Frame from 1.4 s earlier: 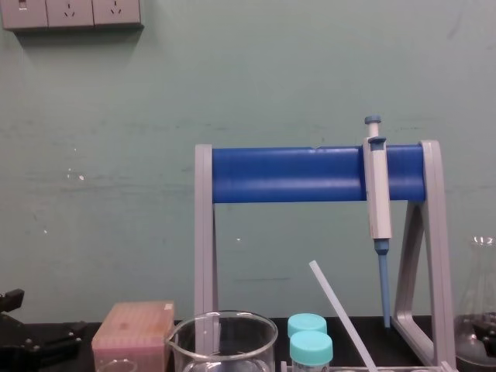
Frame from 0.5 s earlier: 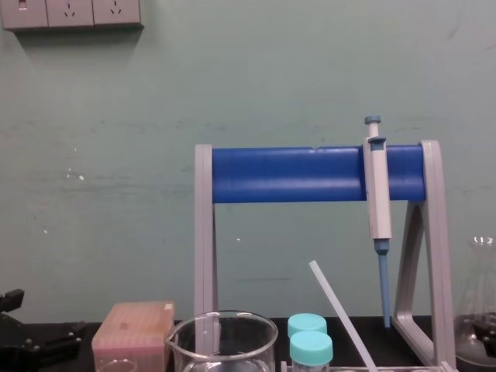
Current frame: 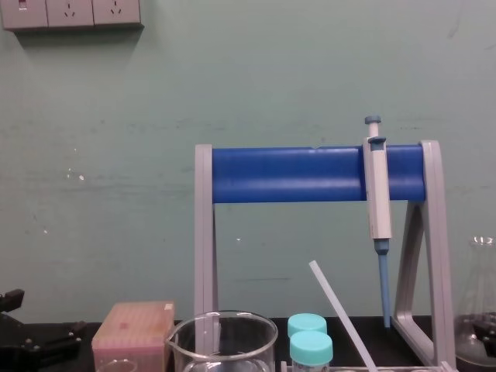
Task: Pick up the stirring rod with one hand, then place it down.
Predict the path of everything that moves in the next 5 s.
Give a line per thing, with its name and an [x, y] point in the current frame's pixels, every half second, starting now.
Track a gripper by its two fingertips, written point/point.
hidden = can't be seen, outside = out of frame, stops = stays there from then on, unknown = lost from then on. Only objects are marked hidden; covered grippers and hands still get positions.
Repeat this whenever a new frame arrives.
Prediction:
white translucent stirring rod: [363, 348] [363, 348] [363, 348] [363, 348] [363, 348] [363, 348] [363, 348] [363, 348] [361, 349] [363, 321] [379, 263]
right black gripper: [488, 346]/[476, 329] [437, 333]/[442, 314] [386, 320]/[409, 299] [341, 311]/[378, 288] [324, 316]/[361, 293] [306, 322]/[343, 297] [308, 319]/[339, 298] [317, 313]/[335, 302] [325, 310]/[332, 305] [333, 275]/[339, 271] [359, 204]/[365, 202]

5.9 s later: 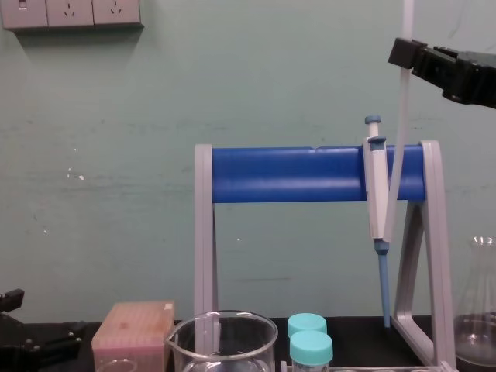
white translucent stirring rod: [402, 116] [407, 118] [407, 119] [406, 121] [405, 123] [404, 124] [402, 125] [402, 127] [400, 161] [397, 212] [394, 264]
right black gripper: [395, 51]/[402, 53] [399, 52]/[406, 55] [398, 54]/[405, 56] [397, 57]/[404, 59] [396, 59]/[403, 61] [395, 61]/[402, 62] [394, 62]/[401, 64] [392, 64]/[399, 66] [390, 97]/[397, 99] [384, 151]/[391, 152] [378, 209]/[385, 208]

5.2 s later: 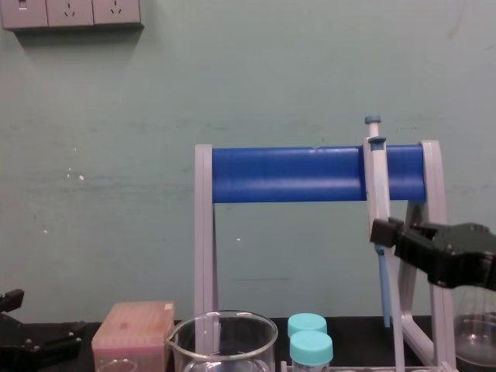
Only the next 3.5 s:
white translucent stirring rod: [393, 285] [389, 304] [386, 322] [379, 339] [360, 348] stops
right black gripper: [375, 232]/[382, 230] [370, 252]/[377, 250] [365, 272]/[372, 269] [359, 289]/[369, 284] [346, 293]/[371, 276] [343, 294]/[383, 269] [477, 285]/[494, 267] [488, 294]/[494, 276]

